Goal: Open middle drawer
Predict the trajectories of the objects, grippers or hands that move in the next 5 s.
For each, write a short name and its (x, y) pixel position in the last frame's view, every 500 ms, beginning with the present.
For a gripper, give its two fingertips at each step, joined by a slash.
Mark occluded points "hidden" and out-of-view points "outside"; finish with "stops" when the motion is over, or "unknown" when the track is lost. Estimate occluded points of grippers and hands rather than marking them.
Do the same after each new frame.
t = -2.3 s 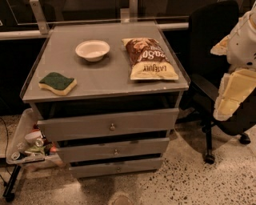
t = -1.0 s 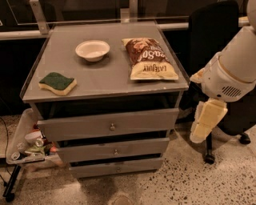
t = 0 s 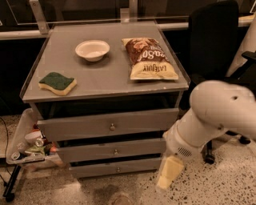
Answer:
robot gripper: (160, 190)/(164, 135) (150, 196)/(155, 148) (146, 196)/(152, 151) (140, 187)/(149, 148) (135, 177)/(146, 144) (135, 174)/(146, 143) (135, 173)/(146, 141) (134, 168)/(145, 139) (133, 167)/(143, 139) (133, 167)/(142, 140) (132, 168)/(141, 142)

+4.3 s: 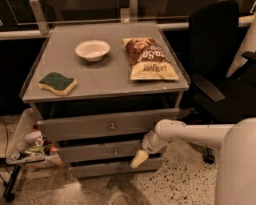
gray wooden drawer with metal knob: (113, 148) (113, 148) (113, 149) (113, 150) (113, 150) (113, 151) (113, 151) (113, 153) (113, 154) (113, 156) (114, 158)
robot gripper: (133, 167)/(143, 140) (133, 167)/(142, 142) (133, 168)/(141, 144) (137, 160)/(141, 145) (138, 157)/(142, 146) (138, 157)/(142, 147) (138, 156)/(142, 147) (139, 156)/(142, 149) (139, 157)/(142, 150) (140, 159)/(142, 153) (140, 162)/(142, 156)

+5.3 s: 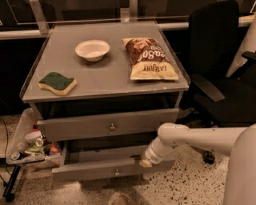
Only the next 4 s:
gray wooden drawer with metal knob: (114, 159) (114, 163) (114, 164) (114, 164) (114, 165) stops
robot gripper: (141, 164)/(143, 158) (143, 172)/(144, 165) (143, 174)/(144, 167) (143, 176)/(144, 169) (143, 178)/(144, 171) (143, 179)/(145, 172) stops

